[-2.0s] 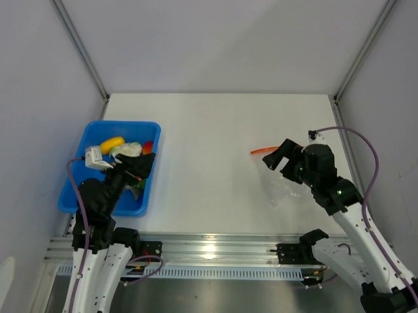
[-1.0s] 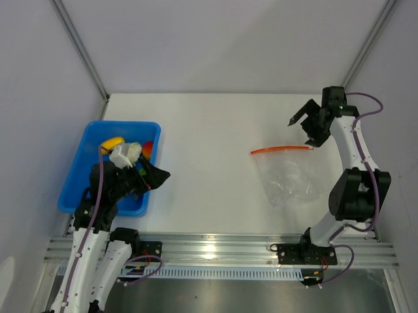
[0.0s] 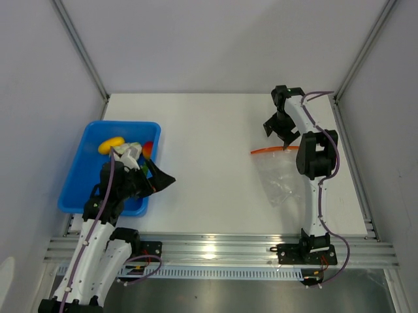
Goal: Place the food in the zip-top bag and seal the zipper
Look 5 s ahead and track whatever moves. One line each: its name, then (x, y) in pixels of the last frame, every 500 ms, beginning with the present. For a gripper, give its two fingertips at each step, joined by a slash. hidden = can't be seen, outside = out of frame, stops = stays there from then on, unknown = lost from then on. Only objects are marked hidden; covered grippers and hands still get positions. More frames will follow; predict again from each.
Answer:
clear zip-top bag with orange zipper: (287, 175) (291, 182) (292, 185) (292, 185) (293, 185) (295, 187) (290, 179) (270, 156) (266, 159) (261, 163) (259, 166)
robot's left gripper: (158, 185)/(174, 178) (160, 186)/(175, 179) (160, 186)/(175, 179) (164, 189)/(178, 181) (166, 186)/(179, 178) (167, 187)/(181, 178) (168, 187)/(182, 179) (163, 174)/(178, 165) (140, 163)/(158, 150) (115, 174)/(128, 160) (114, 187)/(126, 173)
robot's right gripper: (270, 137)/(285, 150) (271, 157)/(282, 164) (276, 156)/(276, 156) (268, 155)/(275, 157) (270, 157)/(285, 162) (281, 170)/(283, 171) (274, 163)/(274, 163) (249, 153)/(249, 153) (242, 156)/(242, 156) (242, 161)/(242, 161) (240, 166)/(240, 166)

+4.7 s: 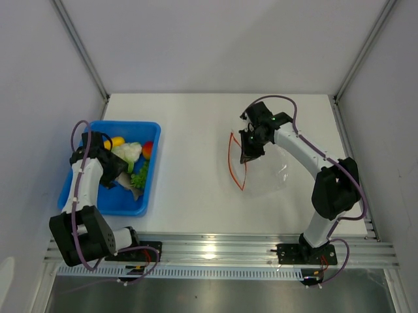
clear zip-top bag with orange zipper: (259, 164) (260, 169) (262, 169) (262, 169) (260, 169) (258, 170) (253, 172) (247, 170) (244, 168) (241, 167) (238, 168)
grey toy fish: (127, 182) (127, 182) (125, 181) (123, 180) (121, 180) (139, 162) (173, 145) (195, 141) (203, 147) (207, 155) (208, 158)
robot's left gripper: (115, 184)/(125, 171) (115, 189)/(127, 175) (115, 184)/(125, 171) (117, 180)/(124, 172) (110, 179)/(118, 170) (121, 163)/(129, 154) (164, 139)/(173, 132) (183, 130)/(193, 122) (187, 143)/(198, 136) (195, 144)/(205, 138) (197, 148)/(208, 144)
robot's right gripper: (241, 162)/(241, 162) (241, 167)/(241, 167) (244, 166)/(244, 166) (244, 166)/(244, 166) (242, 167)/(242, 167) (241, 168)/(241, 168) (237, 169)/(237, 169) (229, 161)/(229, 161) (228, 161)/(228, 161) (224, 160)/(224, 160) (220, 161)/(220, 161)

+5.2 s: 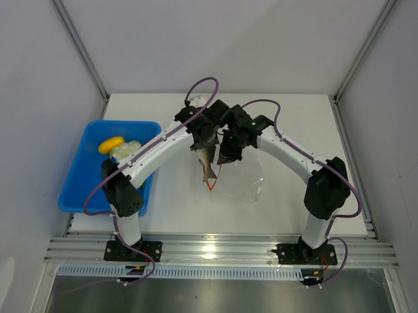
clear zip-top bag with orange zipper: (236, 168) (239, 170) (240, 171) (240, 168) (240, 168) (235, 173) (232, 174) (230, 175) (228, 176) (226, 180) (225, 183)
grey toy fish: (207, 157) (204, 161) (204, 171) (207, 178) (210, 181) (203, 179) (202, 176) (202, 173) (203, 172) (211, 176) (217, 180)
robot's left gripper: (196, 144)/(208, 141) (199, 146)/(211, 146) (203, 158)/(214, 159) (206, 168)/(216, 169) (209, 175)/(219, 174) (201, 176)/(211, 175) (197, 166)/(208, 164) (198, 169)/(209, 169) (200, 159)/(211, 158) (197, 161)/(212, 159) (189, 153)/(209, 151)
robot's right gripper: (219, 163)/(219, 163) (222, 164)/(222, 164) (223, 166)/(223, 166) (222, 166)/(222, 166) (223, 168)/(223, 168) (219, 171)/(219, 171) (208, 175)/(208, 175) (212, 171)/(212, 171) (209, 171)/(209, 171) (209, 172)/(209, 172) (210, 168)/(210, 168)

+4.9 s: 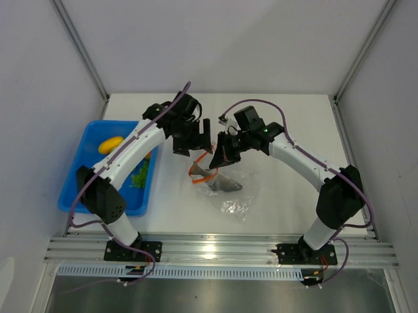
clear zip-top bag with orange zipper: (225, 184) (223, 181) (223, 184) (221, 177) (221, 164) (219, 155) (222, 158) (224, 161) (224, 158) (223, 165) (225, 168)
grey toy fish: (217, 180) (212, 180) (212, 184) (211, 176) (216, 169) (219, 165) (222, 167) (224, 171) (226, 168) (224, 174) (225, 176)
robot's left gripper: (190, 154)/(211, 152) (178, 162)/(194, 159) (189, 164)/(202, 162) (204, 157)/(205, 157) (214, 137)/(214, 137) (216, 134)/(216, 134) (211, 162)/(211, 162) (209, 147)/(209, 147) (208, 137)/(208, 137) (207, 150)/(207, 150) (203, 148)/(203, 148)
robot's right gripper: (210, 167)/(210, 167) (215, 167)/(215, 167) (216, 171)/(216, 171) (215, 170)/(215, 170) (224, 162)/(224, 162) (225, 155)/(225, 155) (230, 169)/(230, 169) (227, 151)/(227, 151) (232, 141)/(232, 141) (232, 159)/(232, 159) (237, 158)/(237, 158)

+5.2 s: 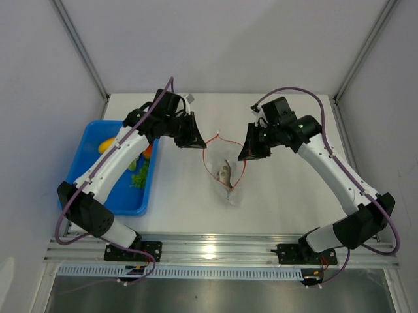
clear zip-top bag with orange zipper: (225, 170) (228, 165) (230, 160) (231, 160) (231, 158) (231, 157) (231, 157) (232, 159) (232, 160) (232, 162) (227, 166)
grey toy fish: (225, 177) (227, 176) (232, 174) (233, 175) (233, 173) (233, 173) (233, 173) (232, 171) (231, 171) (231, 172) (233, 176)
toy cauliflower with green leaves: (128, 154) (128, 154) (128, 154) (128, 153) (131, 151) (132, 150) (132, 150) (133, 156) (143, 149) (195, 135) (215, 149)
robot's left gripper: (205, 146)/(205, 146) (175, 137)/(194, 131) (124, 152)/(140, 139) (121, 164)/(129, 144) (123, 162)/(127, 142) (125, 161)/(129, 141) (127, 151)/(127, 148) (126, 161)/(127, 155) (136, 151)/(140, 144) (189, 136)/(194, 131) (209, 151)/(214, 147)
robot's right gripper: (239, 159)/(239, 159) (239, 150)/(239, 150) (240, 150)/(240, 150) (242, 150)/(242, 150) (243, 149)/(243, 149) (243, 147)/(243, 147) (243, 148)/(243, 148) (244, 150)/(244, 150) (243, 154)/(243, 154) (242, 155)/(242, 155) (229, 160)/(229, 160)

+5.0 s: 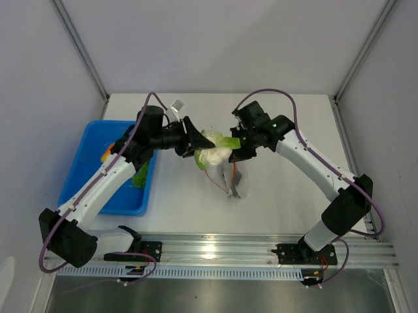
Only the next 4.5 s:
clear zip-top bag with orange zipper: (227, 166) (228, 169) (228, 172) (229, 173) (231, 175) (224, 174) (216, 172) (215, 171) (218, 171) (222, 171)
grey toy fish: (233, 176) (237, 177) (240, 182) (240, 185) (242, 186) (234, 186) (225, 185) (220, 183) stops
toy cauliflower with green leaves: (215, 149) (214, 160) (212, 168) (215, 169) (219, 173) (214, 170) (210, 168) (217, 179) (222, 182) (223, 181)
robot's left gripper: (208, 150)/(214, 145) (207, 161)/(213, 156) (207, 161)/(216, 158) (208, 163)/(218, 163) (213, 168)/(222, 171) (212, 163)/(222, 165) (198, 154)/(219, 155) (175, 145)/(200, 145) (148, 152)/(170, 144) (127, 168)/(145, 153)
robot's right gripper: (230, 161)/(230, 161) (229, 156)/(229, 156) (223, 155)/(223, 155) (224, 155)/(224, 155) (224, 156)/(224, 156) (223, 156)/(223, 156) (222, 153)/(222, 153) (221, 154)/(221, 154) (228, 157)/(228, 157) (232, 158)/(232, 158)

